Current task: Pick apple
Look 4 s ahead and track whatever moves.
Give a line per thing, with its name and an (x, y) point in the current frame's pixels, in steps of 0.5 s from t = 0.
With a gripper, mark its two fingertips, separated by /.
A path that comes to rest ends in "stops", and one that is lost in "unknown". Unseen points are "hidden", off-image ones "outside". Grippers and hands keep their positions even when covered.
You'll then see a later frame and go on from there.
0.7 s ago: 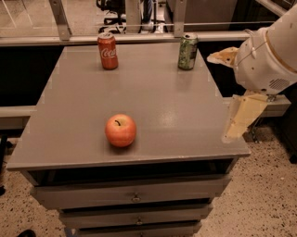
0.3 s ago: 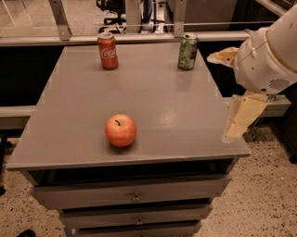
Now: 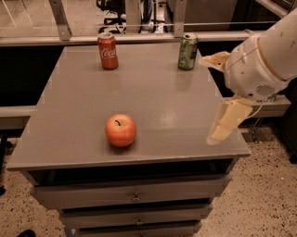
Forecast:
red apple: (121, 131) (121, 131) (121, 131) (121, 131) (121, 131) (119, 131) (113, 133) (116, 128) (128, 119)
robot gripper: (200, 62)/(210, 142) (167, 72)/(162, 144) (142, 76)/(127, 142) (125, 81)/(105, 144) (119, 94)/(102, 157) (116, 104)/(103, 163) (116, 114)/(104, 156) (118, 117)/(111, 146) (130, 109)/(123, 137)

